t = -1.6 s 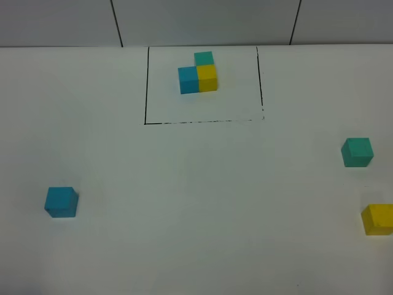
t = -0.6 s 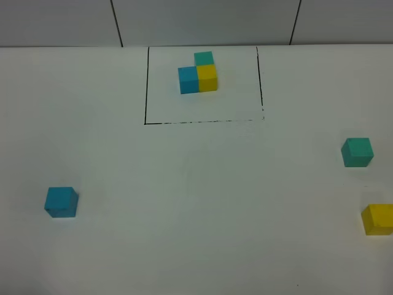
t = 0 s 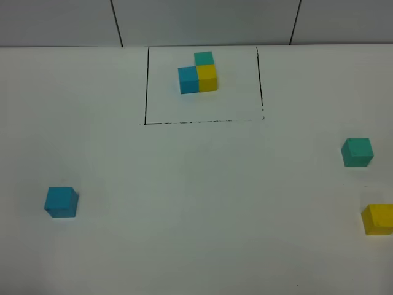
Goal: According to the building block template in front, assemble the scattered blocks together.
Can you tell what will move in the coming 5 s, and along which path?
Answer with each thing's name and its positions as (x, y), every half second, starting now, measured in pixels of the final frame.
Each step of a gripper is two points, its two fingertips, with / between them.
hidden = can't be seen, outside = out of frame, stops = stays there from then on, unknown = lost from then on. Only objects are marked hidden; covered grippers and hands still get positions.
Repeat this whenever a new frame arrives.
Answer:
green cube: (357, 152) (357, 152) (357, 152) (357, 152) (357, 152) (357, 152) (357, 152) (347, 153) (319, 155) (247, 153) (220, 147)
right gripper: outside outside outside outside (357, 151)/(392, 147) (351, 151)/(392, 148) (342, 152)/(390, 148) (332, 165)/(371, 157) (316, 169)/(330, 152) (255, 165)/(254, 146) (229, 158)/(227, 139)

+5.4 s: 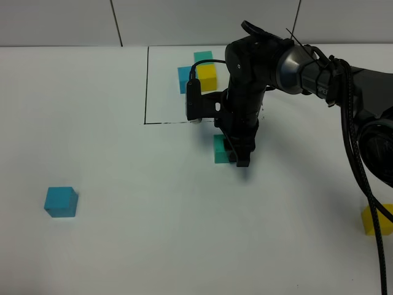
yellow cube: (378, 219) (378, 219) (378, 219) (378, 219) (378, 219) (378, 219) (378, 219) (378, 219) (378, 219) (377, 220) (348, 223)
right gripper: (233, 160)/(231, 141) (232, 159)/(230, 140) (232, 160)/(230, 139) (240, 157)/(246, 129) (278, 163)/(293, 143) (333, 191)/(350, 181) (370, 212)/(392, 210) (366, 227)/(392, 226) (362, 238)/(392, 235) (363, 233)/(391, 230) (336, 233)/(368, 231)

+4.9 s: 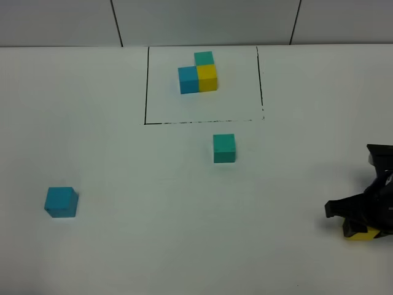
yellow cube: (360, 224) (285, 214) (237, 185) (233, 178) (230, 175) (224, 173) (225, 170) stops
right gripper: (349, 234)/(381, 233) (272, 224)/(303, 223) (224, 195)/(252, 193) (220, 188)/(248, 187) (217, 186)/(245, 185) (210, 184)/(238, 184) (211, 180)/(239, 181) (212, 178)/(239, 179) (212, 178)/(239, 178) (211, 177)/(240, 178) (207, 174)/(251, 172)

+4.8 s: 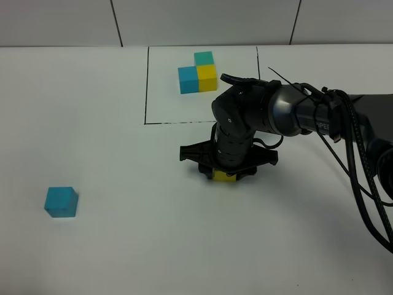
right gripper: (209, 177)/(241, 178) (207, 170)/(268, 163) (234, 171)/(297, 157) (261, 172)/(326, 151) (344, 149)/(377, 133) outside outside outside outside outside outside

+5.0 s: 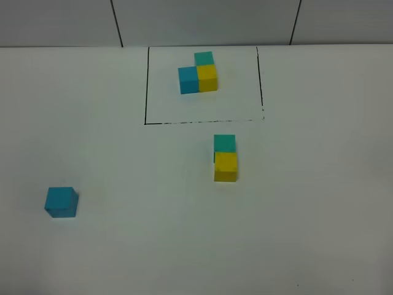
blue cube: (61, 202) (61, 202) (61, 202) (61, 202) (61, 202) (61, 202) hidden hidden hidden hidden (189, 165)
left gripper: outside outside outside (69, 203)/(14, 203) (73, 206)/(19, 207) (75, 208)/(23, 210) (80, 201)/(40, 198) (84, 194)/(58, 185) (106, 188)/(91, 175) (142, 184)/(134, 168) (177, 179)/(177, 160)

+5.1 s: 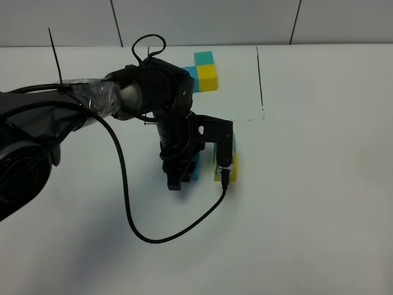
blue cube: (189, 165) (196, 166) (201, 166) (200, 166) (201, 166) stops
left gripper: (186, 178)/(188, 159) (194, 180)/(196, 160) (198, 180)/(200, 159) (198, 181)/(200, 160) (198, 181)/(200, 160) (199, 180)/(201, 159) (200, 181)/(202, 160) (200, 181)/(201, 160) (199, 182)/(201, 158) (188, 174)/(188, 146) (161, 143)/(151, 121)

